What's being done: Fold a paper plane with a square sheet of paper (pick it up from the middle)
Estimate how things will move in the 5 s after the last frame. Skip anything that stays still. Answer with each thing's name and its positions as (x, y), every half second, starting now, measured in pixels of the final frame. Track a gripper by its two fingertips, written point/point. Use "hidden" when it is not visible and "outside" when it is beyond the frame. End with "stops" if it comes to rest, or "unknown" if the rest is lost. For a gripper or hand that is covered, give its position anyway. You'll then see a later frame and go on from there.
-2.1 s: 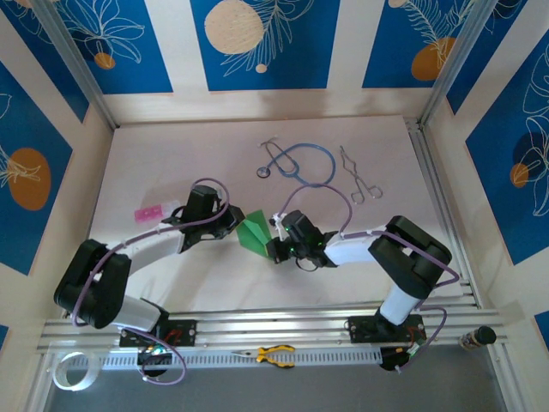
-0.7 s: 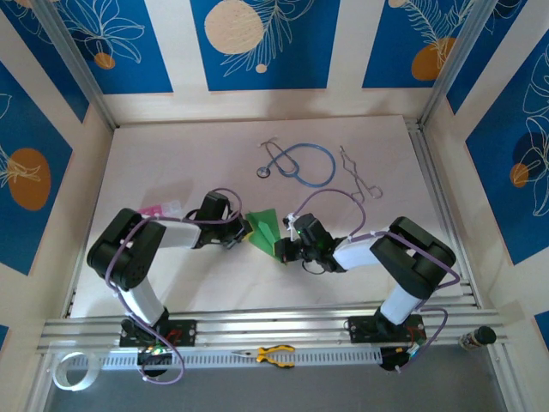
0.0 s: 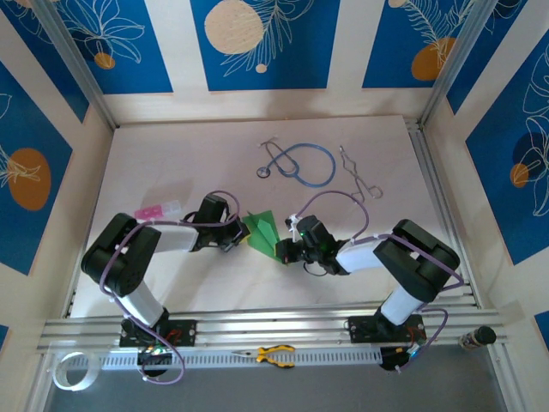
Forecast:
robot's left gripper: (248, 235)/(249, 234) (248, 235)/(249, 234) (248, 235)/(249, 234) (248, 234)/(249, 234) (250, 226)/(251, 225) (266, 225)/(267, 225) (269, 226)/(269, 226) stops

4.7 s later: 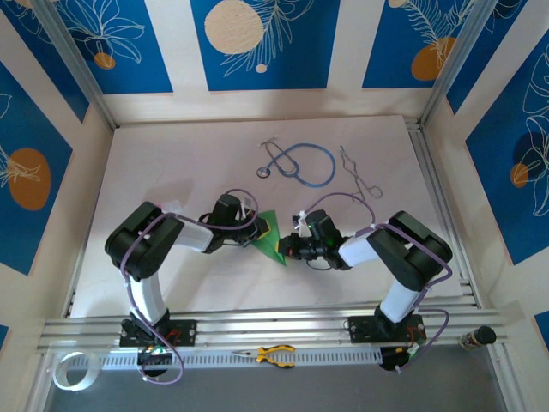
robot's right gripper: (277, 248)/(278, 248) (277, 248)/(277, 248) (278, 252)/(280, 252) (279, 256)/(281, 257) (280, 258)/(282, 259) (281, 259)/(283, 260) (282, 261)/(283, 262) (283, 264)/(284, 264) (284, 265)/(285, 266) (286, 267)/(290, 268) (277, 252)/(277, 252)

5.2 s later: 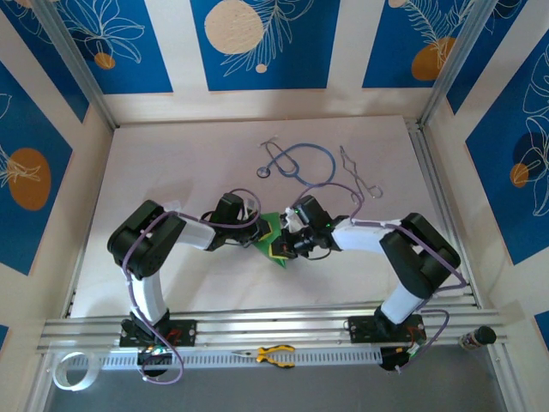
robot's left gripper: (271, 232)/(272, 232) (271, 232)/(272, 232) (271, 232)/(272, 232) (270, 232)/(271, 232) (267, 232)/(267, 231) (267, 232)/(267, 231) (267, 232)/(267, 231) (273, 234)/(274, 234) (273, 244)/(273, 243) stops
robot's right gripper: (271, 254)/(272, 254) (276, 260)/(277, 260) (280, 265)/(280, 265) (288, 269)/(288, 269) (275, 249)/(275, 249) (273, 251)/(273, 251) (274, 254)/(275, 254) (275, 254)/(276, 254) (276, 254)/(276, 254) (274, 248)/(274, 248) (277, 252)/(277, 252)

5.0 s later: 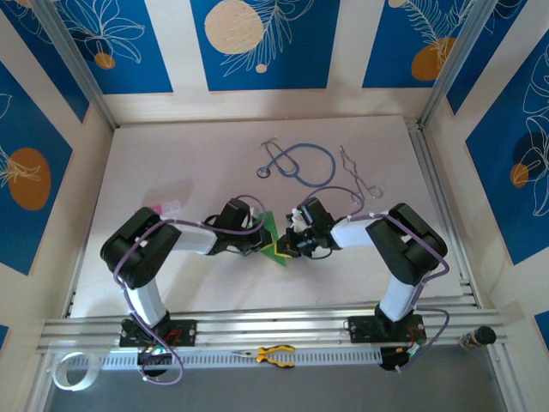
robot's left gripper: (272, 242)/(272, 242) (267, 230)/(267, 230) (258, 221)/(258, 221) (249, 213)/(249, 213) (248, 200)/(248, 200) (269, 225)/(269, 225) (266, 231)/(266, 230) stops
robot's right gripper: (277, 252)/(277, 252) (277, 252)/(277, 253) (277, 253)/(277, 253) (277, 252)/(277, 253) (277, 253)/(277, 253) (277, 253)/(278, 253) (278, 248)/(278, 248) (277, 247)/(278, 247) (276, 259)/(276, 259) (289, 269)/(290, 270) (280, 245)/(280, 245)

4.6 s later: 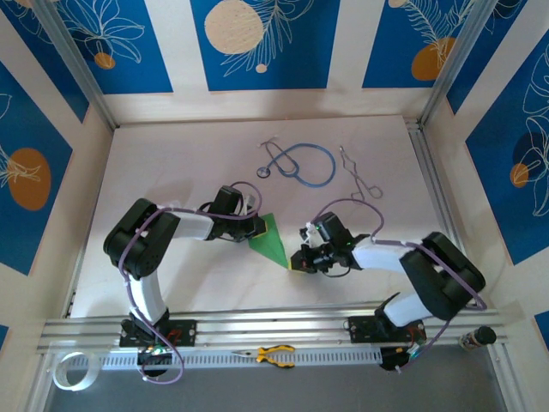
robot's left gripper: (265, 231)/(266, 230) (265, 231)/(266, 230) (265, 230)/(266, 230) (268, 228)/(268, 228) (270, 237)/(270, 237) (264, 228)/(265, 228) (252, 216)/(253, 216) (253, 210)/(254, 209) (257, 221)/(257, 220) (248, 213)/(249, 212) (256, 210)/(257, 209)
robot's right gripper: (290, 267)/(291, 267) (276, 245)/(276, 245) (276, 251)/(276, 251) (275, 251)/(276, 251) (276, 251)/(276, 251) (274, 249)/(275, 249) (274, 249)/(275, 249) (275, 250)/(275, 250) stops

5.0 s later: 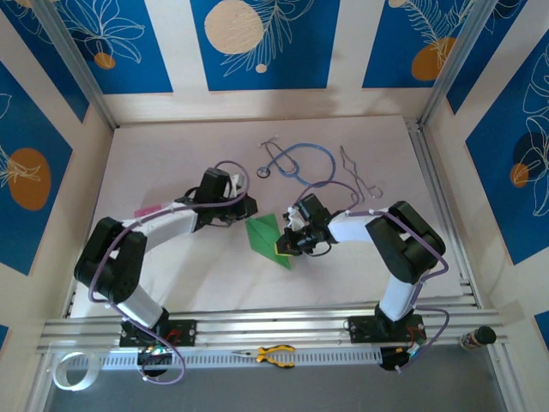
green folded paper: (267, 239) (268, 240) (269, 240) (270, 240) (270, 240) (270, 240) (270, 240) (270, 240) (270, 240) (272, 238) (283, 231)
robot's left gripper: (256, 210)/(258, 209) (269, 229)/(271, 229) (269, 234)/(270, 234) (269, 234)/(270, 234) (269, 234)/(270, 234) (269, 235)/(270, 234) (269, 235)/(270, 234) (269, 235)/(270, 234) (269, 234)/(270, 234) (269, 234)/(270, 234) (266, 217)/(273, 214)
robot's right gripper: (278, 252)/(278, 252) (278, 252)/(278, 252) (286, 247)/(289, 249) (290, 265)/(295, 268) (290, 269)/(296, 272) (290, 269)/(296, 272) (291, 269)/(297, 272) (289, 268)/(295, 270) (286, 257)/(291, 260) (287, 256)/(289, 257) (295, 248)/(296, 248)

